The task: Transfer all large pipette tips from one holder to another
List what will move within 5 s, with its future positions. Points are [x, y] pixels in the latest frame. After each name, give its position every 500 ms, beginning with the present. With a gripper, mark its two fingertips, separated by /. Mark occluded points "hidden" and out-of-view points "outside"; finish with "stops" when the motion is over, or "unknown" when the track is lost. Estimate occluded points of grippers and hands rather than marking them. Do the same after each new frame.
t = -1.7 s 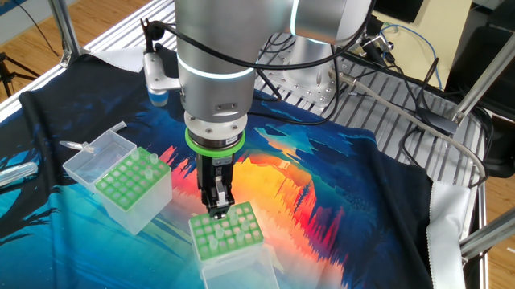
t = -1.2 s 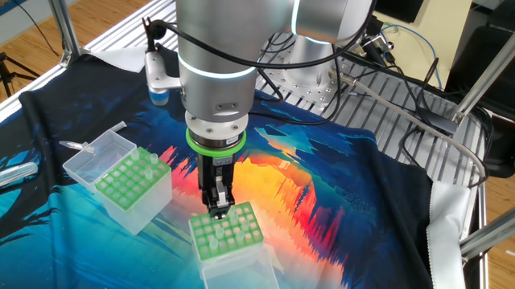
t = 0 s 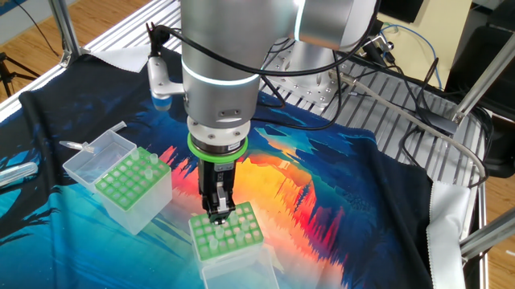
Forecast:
black robot gripper: [220, 222]/[217, 214] [220, 223]/[218, 215] [220, 224]/[218, 216] [221, 225]/[218, 216] [221, 226]/[218, 216] [221, 228]/[218, 217] [221, 227]/[218, 218] [220, 226]/[217, 219] [220, 221]/[217, 215] [220, 217]/[217, 211] [217, 208]/[215, 202]

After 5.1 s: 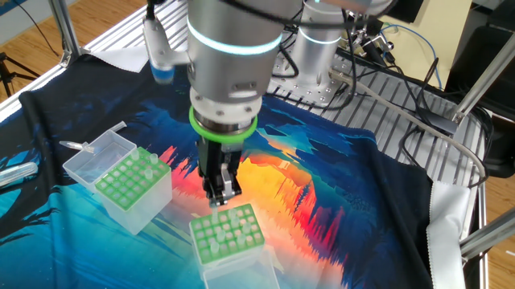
clear large pipette tip: [215, 215] [214, 205] [214, 195] [208, 187] [176, 173] [153, 171] [134, 170] [124, 166] [123, 163] [127, 161] [129, 160]
black robot gripper: [216, 206]/[214, 200] [215, 192]/[212, 186] [213, 182]/[211, 177] [208, 173]/[205, 167] [176, 159]/[172, 154] [150, 155]/[146, 151] [130, 152]/[126, 148] [119, 148]/[115, 144] [118, 146]/[114, 142] [122, 143]/[118, 139] [124, 143]/[120, 139]

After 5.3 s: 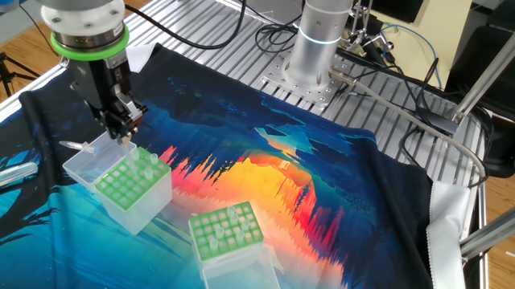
clear large pipette tip: [130, 160] [130, 160] [128, 161] [129, 164] [132, 167] [136, 177] stops
black robot gripper: [126, 142]/[121, 138] [126, 142]/[121, 138] [124, 143]/[120, 139] [124, 147]/[120, 143] [130, 152]/[125, 148] [134, 152]/[125, 145] [138, 152]/[129, 146] [166, 179]/[158, 171] [190, 200]/[184, 192] [204, 217]/[198, 208] [211, 231]/[206, 221]

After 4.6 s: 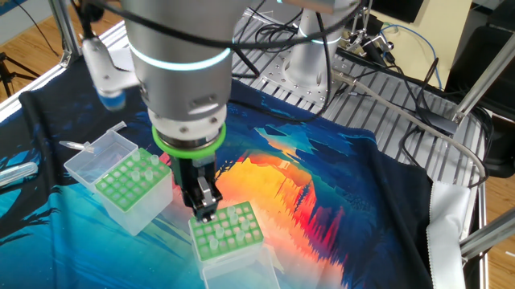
black robot gripper: [206, 221]/[200, 211] [213, 233]/[207, 223] [220, 245]/[214, 234] [224, 250]/[218, 240] [223, 253]/[217, 242] [221, 253]/[216, 243] [220, 251]/[216, 243] [219, 249]/[216, 243] [218, 250]/[215, 244] [218, 254]/[215, 248] [218, 254]/[215, 248]

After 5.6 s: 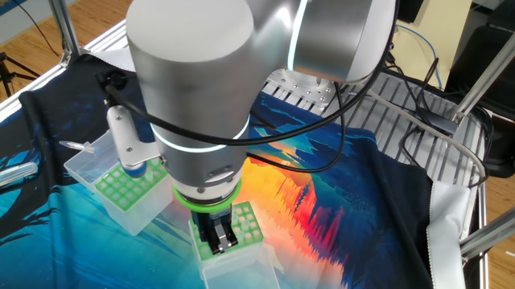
clear large pipette tip: hidden hidden hidden hidden hidden hidden [213, 246] [210, 240] [208, 235] [204, 230] [198, 225]
clear tip box with green rack: [232, 248] [232, 248] [232, 248] [232, 248] [232, 248] [231, 248] [230, 246] [228, 246] [226, 247] [223, 247] [219, 247]
black robot gripper: [219, 254]/[215, 246] [221, 254]/[216, 246] [220, 258]/[216, 250] [220, 257]/[216, 250] [220, 256]/[216, 250] [220, 254]/[216, 248] [218, 244]/[214, 238] [215, 234]/[211, 228] [212, 227]/[208, 222] [207, 221]/[203, 215] [200, 215]/[196, 209]

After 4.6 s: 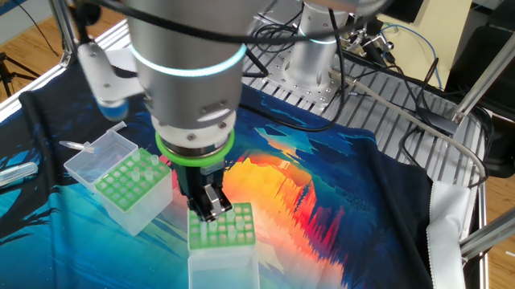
clear large pipette tip: [204, 230] [197, 224] [190, 218] [182, 212] [163, 201] [142, 191] [121, 182] [111, 176] [106, 172] stops
clear tip box with green rack: [223, 247] [218, 247] [214, 247] stops
black robot gripper: [207, 221]/[203, 215] [198, 213]/[194, 208] [190, 206]/[185, 201] [181, 199]/[176, 194] [160, 187]/[155, 182] [138, 175]/[133, 171] [114, 164]/[110, 159] [104, 157]/[100, 153] [100, 154]/[96, 150] stops

